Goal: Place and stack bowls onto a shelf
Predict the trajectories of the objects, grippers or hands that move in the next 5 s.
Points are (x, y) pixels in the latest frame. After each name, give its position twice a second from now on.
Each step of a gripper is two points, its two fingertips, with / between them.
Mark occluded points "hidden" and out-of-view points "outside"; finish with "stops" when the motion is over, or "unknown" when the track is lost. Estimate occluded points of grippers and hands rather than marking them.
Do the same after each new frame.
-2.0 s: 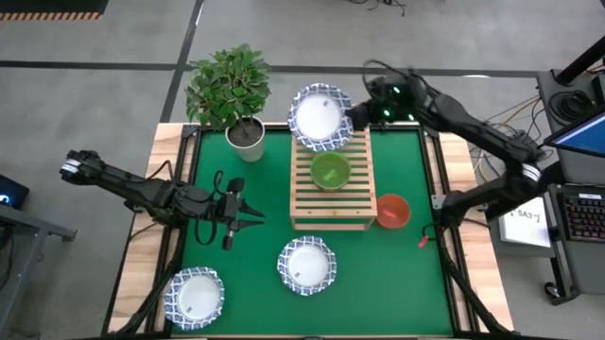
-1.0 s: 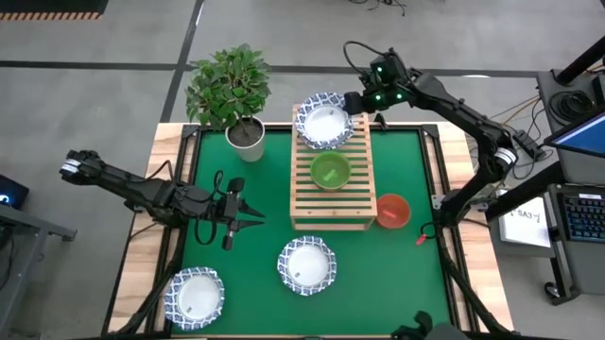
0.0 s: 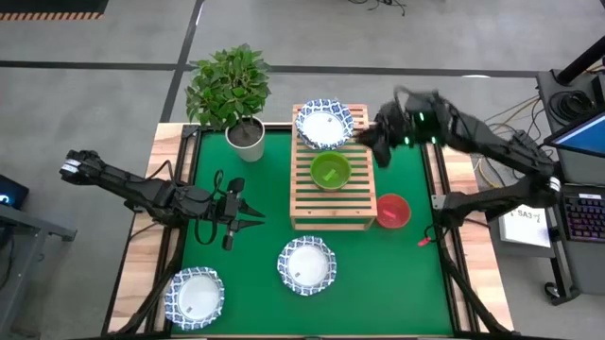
blue patterned paper bowl: (306, 265) (306, 265) (306, 265) (306, 265) (306, 265) (307, 266) (307, 268) (307, 269) (304, 262) (302, 256) (319, 173)
robot's left gripper: (266, 217)/(265, 221) (265, 220)/(265, 224) (271, 236)/(270, 239) (273, 243)/(273, 246) (272, 245)/(272, 248) (268, 240)/(268, 243) stops
robot's right gripper: (355, 138)/(356, 134) (358, 206)/(356, 199) (362, 243)/(359, 237) (369, 257)/(366, 251) (357, 260)/(358, 255) (339, 266)/(346, 260) (327, 265)/(337, 257) (328, 262)/(330, 260) (327, 270)/(327, 270) (318, 261)/(318, 261) (351, 157)/(351, 157)

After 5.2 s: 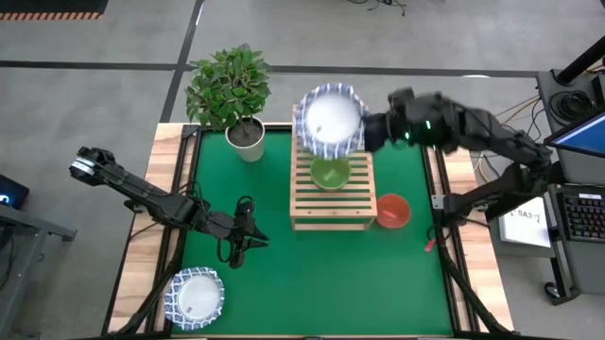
blue patterned paper bowl: (331, 120) (326, 108) (322, 115) (323, 116) stops
robot's left gripper: (269, 241)/(268, 244) (269, 241)/(268, 244) (269, 241)/(268, 244) (268, 241)/(268, 244) (270, 239)/(270, 242) (269, 241)/(269, 244) (277, 263)/(277, 266) (281, 271)/(281, 274) (265, 287)/(266, 291) (227, 310)/(233, 315) (220, 311)/(229, 317)
robot's right gripper: (362, 118)/(362, 118) (351, 100)/(351, 100) (346, 103)/(349, 102) (357, 94)/(361, 93) (336, 86)/(336, 86) (330, 95)/(330, 95) (336, 88)/(336, 88) (347, 137)/(347, 137) (367, 186)/(367, 186) (367, 215)/(367, 215) (368, 215)/(368, 215)

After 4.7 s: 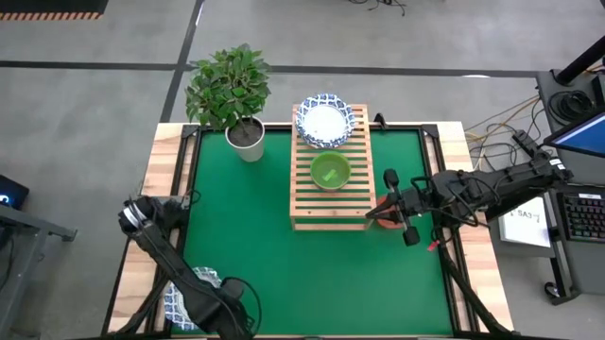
blue patterned paper bowl: (195, 298) (196, 299) (197, 299) (245, 274) (299, 200) (317, 159) (325, 128) (328, 117) stops
robot's left gripper: (220, 313)/(230, 320) (219, 309)/(227, 314) (220, 310)/(221, 311) (237, 309)/(237, 309) (293, 234)/(293, 234) (307, 159)/(307, 159) (318, 139)/(318, 139) (317, 125)/(318, 129) (319, 124)/(320, 135) (322, 128)/(322, 130) (323, 131)/(323, 131)
robot's right gripper: (367, 215)/(367, 215) (367, 215)/(367, 215) (367, 215)/(367, 215) (369, 220)/(369, 220) (377, 239)/(377, 239) stops

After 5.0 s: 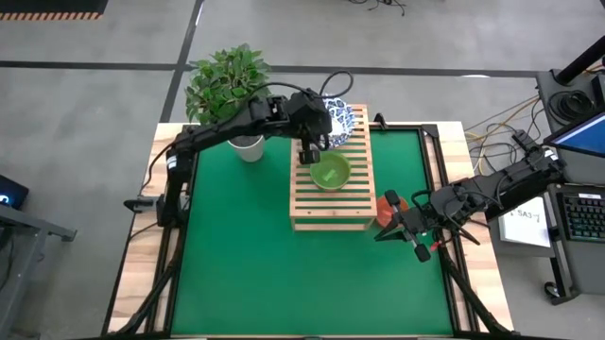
robot's left gripper: (323, 131)/(323, 131) (311, 131)/(311, 131) (293, 121)/(293, 121) (292, 115)/(292, 115) (294, 115)/(294, 115) (296, 120)/(296, 120) (297, 178)/(297, 178) (283, 209)/(283, 209) (279, 208)/(279, 208) (279, 211)/(279, 211) (281, 213)/(281, 213)
robot's right gripper: (376, 240)/(376, 240) (376, 240)/(376, 240) (369, 227)/(369, 227) (370, 216)/(370, 216) (370, 209)/(370, 209) (370, 207)/(370, 207) (369, 204)/(369, 204) (381, 207)/(381, 206) (390, 223)/(391, 220) (385, 231)/(388, 223) (385, 229)/(386, 228)

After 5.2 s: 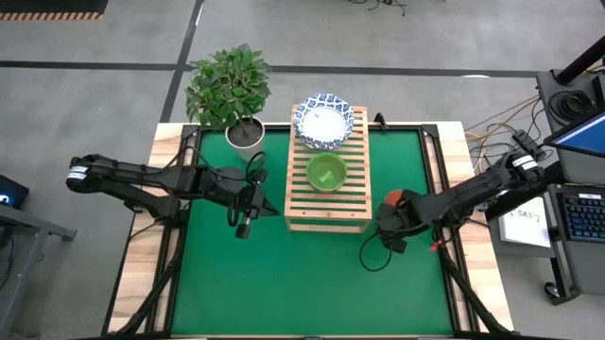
red bowl: (400, 207) (389, 164) (341, 161) (330, 165) stops
robot's left gripper: (280, 213)/(280, 213) (278, 226)/(278, 226) (288, 225)/(288, 225) (292, 229)/(292, 229) (280, 225)/(280, 225) (293, 223)/(293, 223) (279, 224)/(279, 224) (258, 200)/(258, 200) (251, 190)/(251, 190) (249, 195)/(249, 195) (246, 190)/(246, 190)
robot's right gripper: (392, 225)/(392, 225) (384, 175)/(384, 175) (339, 182)/(339, 182) (329, 185)/(329, 185) (333, 183)/(334, 176) (345, 201)/(346, 194) (346, 222)/(346, 217) (366, 201)/(366, 197) (380, 196)/(379, 192) (392, 195)/(392, 191) (392, 209)/(391, 205)

